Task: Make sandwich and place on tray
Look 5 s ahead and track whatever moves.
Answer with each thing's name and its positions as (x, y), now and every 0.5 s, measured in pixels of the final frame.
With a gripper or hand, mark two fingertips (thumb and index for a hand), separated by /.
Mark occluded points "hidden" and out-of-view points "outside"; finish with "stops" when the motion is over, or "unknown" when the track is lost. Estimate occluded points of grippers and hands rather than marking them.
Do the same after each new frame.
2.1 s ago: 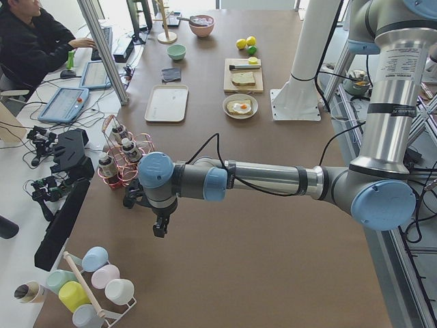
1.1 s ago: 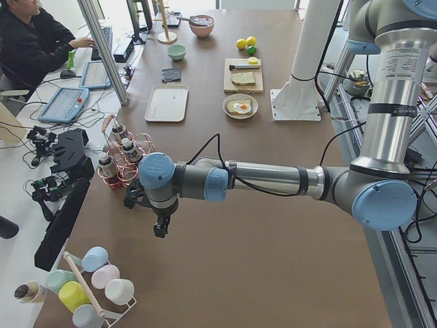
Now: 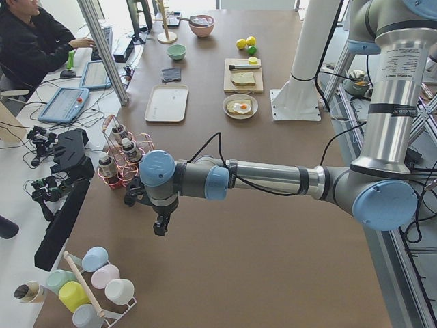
robot's left gripper: (165, 230)/(173, 205) (165, 230)/(173, 205) (165, 229)/(173, 205) (164, 229)/(173, 205) (164, 229)/(173, 204) (164, 229)/(172, 204) (163, 228)/(172, 203) (162, 228)/(171, 203) (161, 225)/(170, 201) (163, 191)/(171, 170) (171, 161)/(175, 141)
robot's right gripper: outside outside outside outside outside outside outside outside outside (207, 7)/(207, 2) (204, 17)/(205, 14)

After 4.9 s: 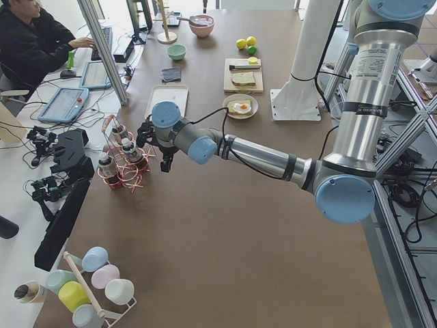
robot's left gripper: (169, 168)/(174, 148) (176, 148)/(178, 129) (181, 140)/(183, 122) stops
robot's right gripper: (205, 14)/(205, 11) (206, 25)/(207, 22) (214, 43)/(215, 40) (226, 59)/(226, 55) (235, 71)/(235, 66) (239, 74)/(239, 69) (241, 76)/(241, 72) (242, 76)/(242, 74) (241, 76)/(241, 75) (241, 71)/(241, 71) (240, 71)/(240, 70)

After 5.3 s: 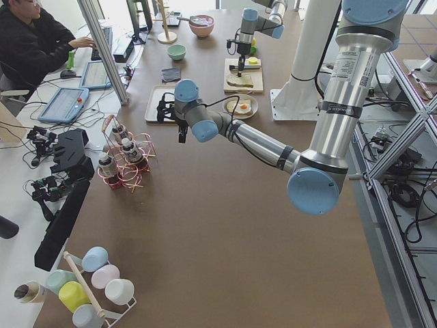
plain bread slice: (240, 80) (239, 90) (238, 100) (238, 102) (238, 103) (238, 103) hidden hidden hidden (238, 103) (238, 103)
robot's left gripper: (182, 141)/(184, 123) (182, 142)/(184, 124) (182, 143)/(184, 125) (183, 143)/(185, 125) (183, 142)/(185, 125) (186, 135)/(187, 118) (199, 125)/(199, 109) (215, 121)/(215, 107) (227, 119)/(227, 110) (235, 120)/(235, 113) (238, 120)/(237, 116)
robot's right gripper: (238, 77)/(238, 77) (239, 89)/(239, 88) (236, 97)/(236, 96) (235, 99)/(235, 99) (235, 99)/(234, 97) (231, 93)/(232, 87) (221, 78)/(223, 73) (216, 66)/(218, 62) (212, 60)/(214, 56) stops

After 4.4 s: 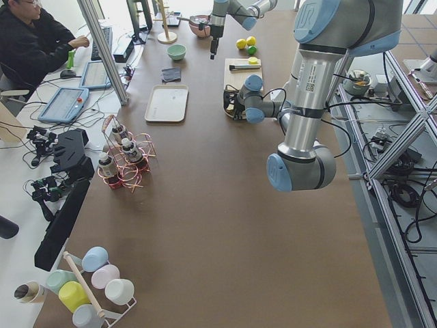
plain bread slice: (238, 103) (238, 103) (238, 103) (233, 101) (225, 98) (217, 95) (200, 95) (181, 95) (164, 95) (163, 97) (163, 99)
round white plate: (240, 106) (240, 106) (240, 106) (236, 104) (228, 101) (220, 98) (203, 97) (185, 97) (168, 97) (167, 98) (166, 100)
toast with fried egg: (240, 107) (240, 107) (240, 107) (235, 105) (227, 102) (220, 99) (203, 98) (185, 97) (168, 97) (167, 100) (166, 101)
robot's left gripper: (234, 120)/(233, 112) (237, 120)/(237, 115) (238, 121)/(238, 116) (239, 120)/(239, 117) (239, 115)/(239, 115) (225, 111)/(225, 111) (203, 103)/(203, 102) (188, 100)/(188, 99) (176, 106)/(176, 106) (174, 109)/(174, 109) (174, 111)/(173, 110)

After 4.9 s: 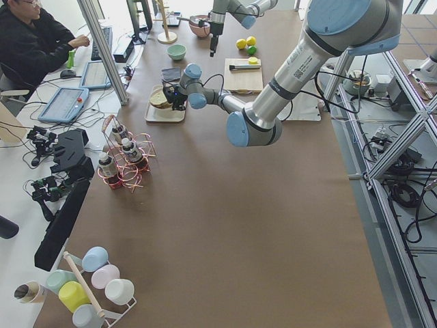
person's hand: (85, 37)/(89, 40) (85, 37)/(89, 40) (85, 37)/(89, 40) (85, 38)/(89, 40) (84, 37)/(88, 40) (84, 37)/(88, 40) (84, 37)/(88, 40) (84, 37)/(88, 40) (83, 38)/(88, 40) (78, 44)/(83, 47) (72, 50)/(78, 53)
robot's left gripper: (174, 110)/(174, 110) (174, 113)/(171, 107) (176, 113)/(173, 105) (183, 123)/(179, 108) (186, 135)/(185, 119) (169, 162)/(173, 144) (160, 192)/(167, 171) (166, 216)/(173, 191) (166, 228)/(174, 203) (165, 236)/(173, 211) (168, 239)/(175, 214)
robot's right gripper: (211, 57)/(213, 53) (211, 57)/(213, 54) (211, 58)/(213, 54) (209, 56)/(212, 52) (206, 47)/(208, 42) (207, 31)/(207, 23) (211, 11)/(210, 5) (218, 5)/outside stops

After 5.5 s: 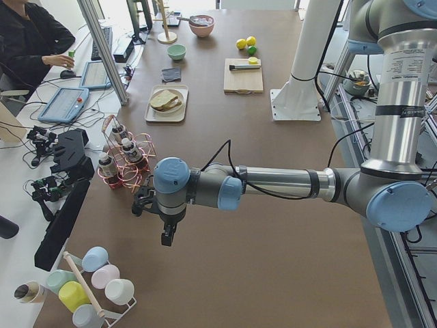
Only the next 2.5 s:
green-handled reacher tool: (75, 51) (68, 45) (64, 42) (72, 49) (72, 51) (71, 53)
person's hand: (67, 56)/(74, 59) (58, 52)/(63, 57) (52, 50)/(57, 56) (64, 53)/(68, 58) (78, 42)/(84, 45) (86, 36)/(93, 38)

